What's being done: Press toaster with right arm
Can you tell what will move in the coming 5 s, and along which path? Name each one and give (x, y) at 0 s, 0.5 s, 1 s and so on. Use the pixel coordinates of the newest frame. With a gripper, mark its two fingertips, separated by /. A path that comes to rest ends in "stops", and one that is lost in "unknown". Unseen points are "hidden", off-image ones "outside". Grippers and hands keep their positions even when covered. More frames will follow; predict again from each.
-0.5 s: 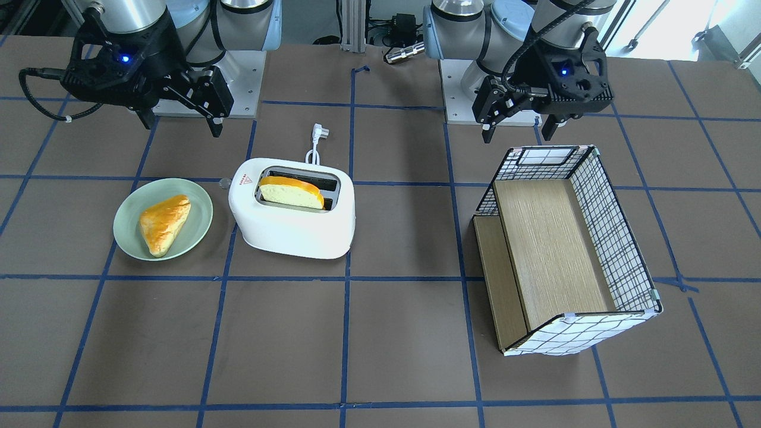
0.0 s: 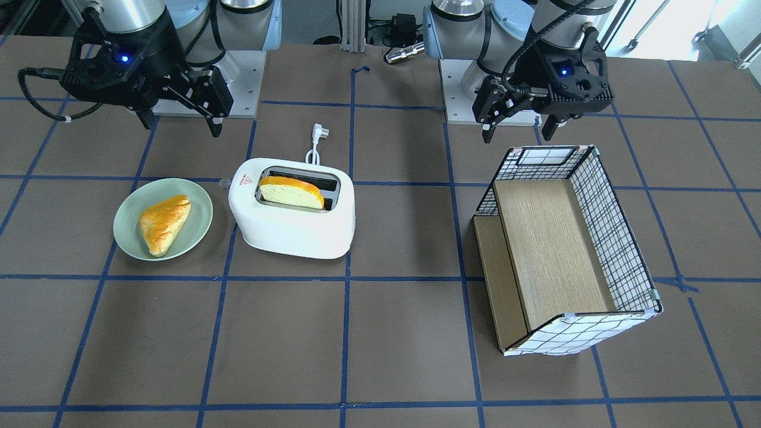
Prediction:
robot's right gripper: (219, 136)/(158, 129) (218, 140)/(190, 138) (211, 151)/(211, 151) (223, 171)/(223, 171) (227, 182)/(227, 182) (229, 187)/(229, 187) (228, 192)/(228, 192) (230, 196)/(230, 196) (231, 198)/(231, 198) (216, 199)/(215, 199) (170, 176)/(170, 176)

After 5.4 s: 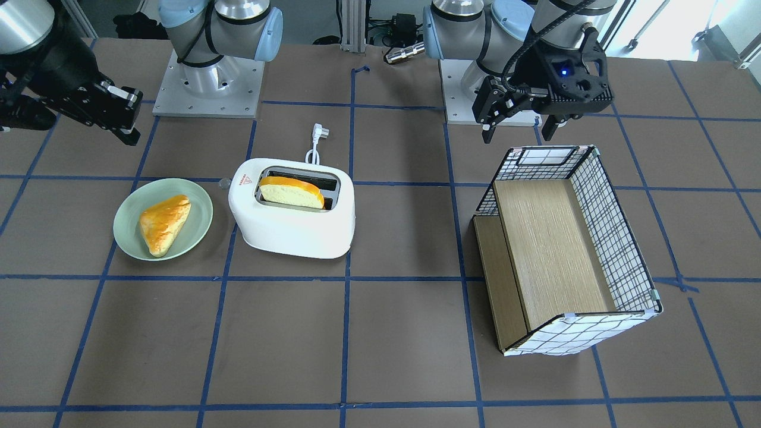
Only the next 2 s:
robot's right gripper: (141, 144)/(139, 144) (188, 142)/(168, 140) (202, 148)/(136, 138) (200, 154)/(133, 144) (200, 155)/(133, 145)

